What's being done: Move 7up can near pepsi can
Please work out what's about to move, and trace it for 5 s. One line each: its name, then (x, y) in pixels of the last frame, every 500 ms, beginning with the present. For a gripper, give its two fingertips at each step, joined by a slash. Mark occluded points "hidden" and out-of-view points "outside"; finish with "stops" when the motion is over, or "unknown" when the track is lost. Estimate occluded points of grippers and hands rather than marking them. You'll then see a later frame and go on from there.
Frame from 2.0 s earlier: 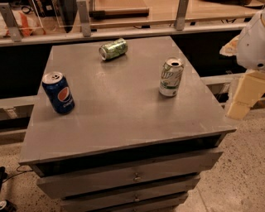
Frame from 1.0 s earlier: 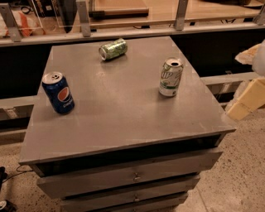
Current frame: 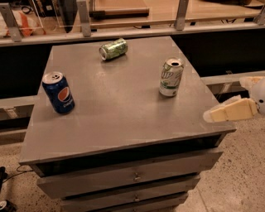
white 7up can: (171, 77) (171, 77) (171, 77) (171, 77) (171, 77) (171, 77) (171, 77) (169, 77) (165, 77) (153, 75) (131, 77)
robot gripper: (205, 117)/(241, 81) (199, 110)/(234, 79) (196, 105)/(230, 75) (194, 102)/(225, 72) (187, 100)/(215, 71) (175, 99)/(201, 69) (167, 98)/(189, 68) (157, 89)/(173, 67) (152, 82)/(165, 68) (140, 80)/(153, 65) (117, 84)/(131, 66)

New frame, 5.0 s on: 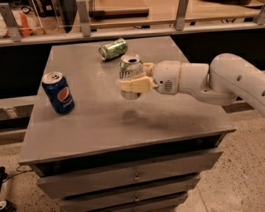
white 7up can: (131, 77) (129, 77) (118, 76) (103, 77) (91, 80) (84, 87) (78, 94) stops
robot gripper: (117, 84)/(131, 66) (115, 84)/(129, 67) (105, 83)/(118, 65) (89, 84)/(103, 67) (77, 88)/(89, 69) (71, 96)/(83, 76) (64, 103)/(77, 83) (63, 105)/(75, 85) (63, 104)/(75, 82) (67, 105)/(79, 79) (79, 108)/(90, 75)

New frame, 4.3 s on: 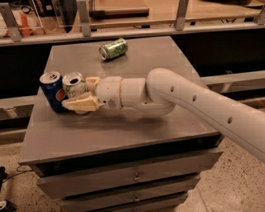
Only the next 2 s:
robot gripper: (63, 104)/(76, 81) (75, 107)/(86, 76) (86, 110)/(97, 72) (98, 111)/(107, 68) (111, 108)/(117, 64)

